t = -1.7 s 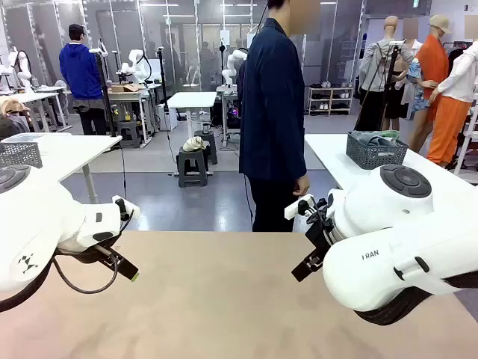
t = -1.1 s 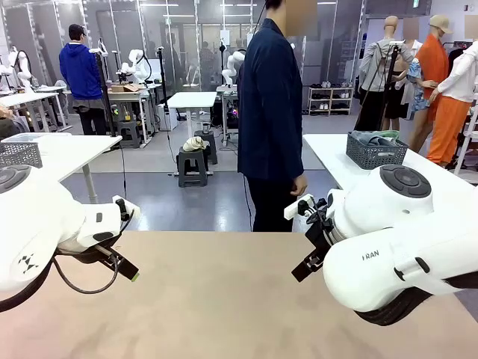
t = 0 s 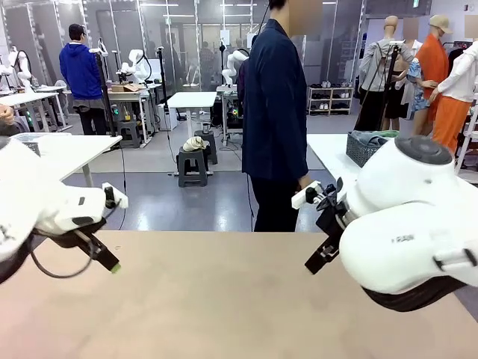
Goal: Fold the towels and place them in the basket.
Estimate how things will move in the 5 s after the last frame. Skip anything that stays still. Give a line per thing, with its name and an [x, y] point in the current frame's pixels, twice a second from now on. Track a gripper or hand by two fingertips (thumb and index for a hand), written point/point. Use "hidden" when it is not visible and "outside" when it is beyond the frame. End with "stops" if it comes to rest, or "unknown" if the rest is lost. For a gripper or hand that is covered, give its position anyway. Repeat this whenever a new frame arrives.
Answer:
hand on the left: [302, 190]/[310, 191] [303, 191]/[311, 192] [304, 192]/[312, 193] [303, 193]/[311, 194] [301, 192]/[310, 194] [301, 193]/[309, 194] [302, 192]/[310, 194] [302, 190]/[310, 192] [302, 184]/[309, 185] [320, 166]/[321, 171] [350, 156]/[349, 163]
robot's left gripper: [114, 268]/[93, 249] [89, 212]/[69, 193] [70, 168]/[51, 149] [59, 144]/[44, 128] [50, 137]/[38, 121] [51, 138]/[38, 122] [19, 109]/[10, 95] outside outside outside outside
robot's right gripper: [337, 248]/[312, 269] [372, 222]/[348, 249] [416, 172]/[389, 202] [434, 113]/[405, 141] [438, 101]/[410, 126] [439, 100]/[411, 126] outside/[469, 87] outside outside outside outside

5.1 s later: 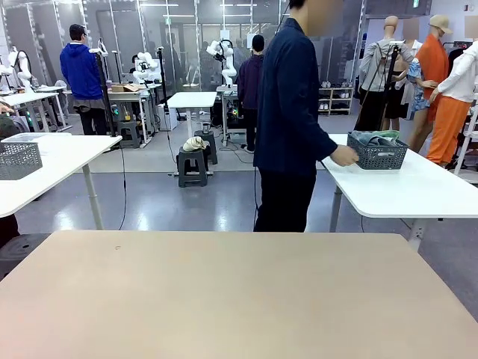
dark gray perforated basket: [376, 151] [373, 151] [370, 141] [367, 125] [367, 109] [371, 97] [368, 98] [358, 146] [389, 169] [417, 176] [429, 178]
green towel with loop: [381, 141] [378, 140] [371, 134] [361, 125] [350, 123] [341, 137] [341, 141] [344, 138] stops
blue-gray towel: [366, 140] [364, 140] [360, 135] [356, 126] [350, 122] [349, 127] [356, 130] [359, 135] stops
green towel: [379, 142] [375, 142] hidden hidden hidden [333, 138] stops
hand on the left: [356, 155]/[356, 162] [374, 148]/[377, 157] [379, 136]/[383, 144] [375, 119]/[378, 126] [372, 104]/[375, 110] [375, 96]/[379, 102] [369, 101]/[373, 108] [329, 157]/[330, 166] [302, 186]/[299, 194] [301, 192]/[300, 198] [309, 194]/[314, 198]
hand on the right: outside outside outside outside [345, 96]/[351, 96] outside [352, 84]/[358, 85] [352, 125]/[361, 127] [372, 148]/[384, 149] [381, 149]/[392, 151] [372, 144]/[380, 148]

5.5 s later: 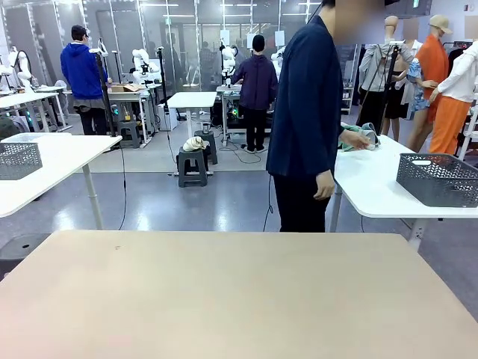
green towel with loop: [346, 137] [347, 137] [347, 129] [347, 98] [326, 153] [278, 201] [233, 213] [215, 189] [218, 286] [218, 303] [216, 300]
hand on the left: [317, 197]/[327, 198] [316, 200]/[326, 200] [296, 208]/[306, 209] [332, 171]/[331, 179] [329, 144]/[326, 156] [255, 173]/[252, 181] [195, 184]/[192, 190] [146, 121]/[148, 130] [162, 230]/[164, 242] [167, 252]/[168, 263] [170, 228]/[166, 244]
hand on the right: [364, 140]/[368, 145] [351, 142]/[356, 147] [346, 116]/[350, 120] [348, 73]/[353, 72] [327, 113]/[330, 118] [300, 164]/[302, 171] [268, 181]/[272, 187] [292, 115]/[290, 121] [282, 234]/[283, 245] [273, 258]/[276, 269] [274, 224]/[284, 234]

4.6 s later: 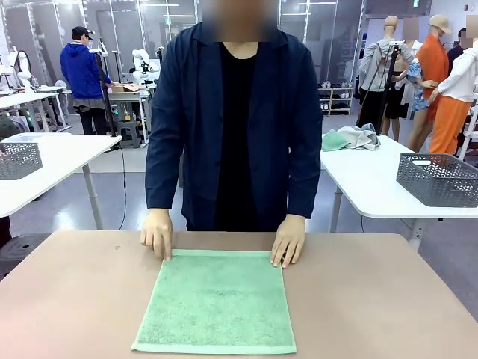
blue-gray towel: [359, 135] [359, 135] [359, 135] [359, 135] hidden hidden hidden hidden [365, 99] [356, 114] [344, 132]
hand on the left: [167, 249]/[168, 260] [171, 222]/[165, 239] [168, 221]/[166, 227] [211, 228]/[207, 236] [242, 214]/[246, 219] [261, 206]/[270, 208] [287, 184]/[294, 185] outside outside outside outside
hand on the right: [272, 256]/[275, 266] [274, 216]/[287, 226] [274, 181]/[276, 187] [279, 181]/[278, 189] [300, 154]/[302, 161] [322, 127]/[326, 134] [335, 97]/[340, 103] [364, 95]/[368, 101] [360, 77]/[366, 79] [350, 83]/[355, 86] [341, 96]/[345, 101]
robot's left gripper: outside outside outside [16, 67]/[30, 51] [71, 158]/[91, 134] [85, 272]/[111, 235] [89, 348]/[117, 302] [99, 354]/[122, 309] [100, 353]/[122, 308] outside/[121, 316] outside/[131, 321]
robot's right gripper: outside outside outside outside [366, 158]/[371, 204] [322, 260]/[326, 317] [286, 320]/outside [272, 337]/outside [272, 337]/outside [277, 344]/outside [275, 333]/outside

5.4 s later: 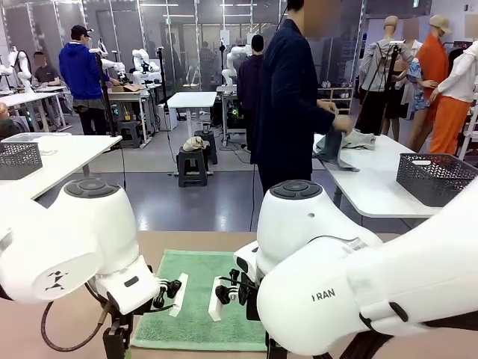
blue-gray towel: [334, 146] [353, 135] [372, 129] [379, 149] [364, 162] [350, 162] [348, 162] [350, 161] stops
hand on the left: [350, 126]/[347, 134] [379, 111]/[376, 120] [399, 105]/[397, 114] [378, 140]/[376, 148] [356, 168]/[354, 175] [340, 165]/[340, 171] [355, 156]/[354, 164] [370, 155]/[368, 163] [376, 160]/[374, 169] [377, 167]/[374, 174] [372, 167]/[368, 174]
hand on the right: [334, 107]/[337, 114] [356, 96]/[360, 101] [371, 92]/[376, 96] [360, 111]/[363, 117] outside outside [336, 124]/[341, 129] outside outside outside outside
robot's left gripper: [127, 358]/[141, 317] [129, 358]/[142, 318] [134, 358]/[146, 318] outside/[146, 322] [134, 358]/[146, 324] [133, 356]/[142, 328] [135, 352]/[142, 332] [136, 348]/[141, 334] [138, 341]/[139, 338] stops
robot's right gripper: [270, 330]/outside [280, 327]/outside [286, 326]/outside [284, 329]/outside [283, 331]/outside [284, 335]/outside [284, 339]/outside [283, 340]/[284, 356] [283, 344]/[283, 345] stops

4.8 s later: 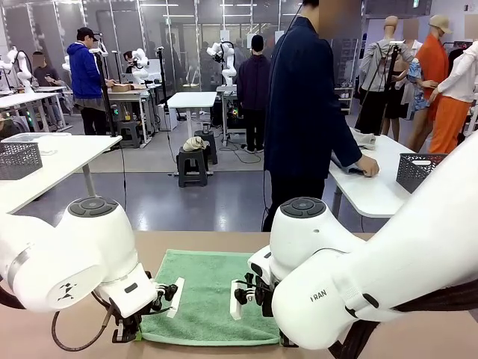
green towel with loop: [216, 298] [216, 298] [216, 288] [215, 280] [216, 277] [218, 272] stops
blue-gray towel: [352, 164] [352, 164] [351, 158] [351, 154] hidden hidden hidden hidden hidden [385, 190] [390, 193]
hand on the left: [376, 169]/[373, 176] [364, 163]/[361, 171] [358, 146]/[355, 154] [357, 138]/[354, 147] [364, 147]/[361, 154] outside outside outside outside [390, 186]/[388, 194] [392, 196]/[391, 203]
robot's left gripper: [138, 341]/[139, 338] [138, 340]/[139, 338] [134, 313]/[135, 311] [135, 292]/[136, 290] [142, 271]/[143, 269] [152, 253]/[153, 252] [159, 251]/[160, 250] [153, 254]/[157, 243] [148, 244]/[153, 228] [121, 238]/[127, 220] [94, 240]/[101, 222]
robot's right gripper: [283, 343]/[283, 345] [283, 342]/[283, 345] [284, 309]/[285, 312] [284, 289]/[284, 291] [282, 269]/[282, 272] [280, 252]/[280, 254] [280, 254]/[280, 256] [283, 246]/[284, 259] [285, 229]/[285, 247] [298, 232]/[289, 248] [298, 239]/[274, 243]

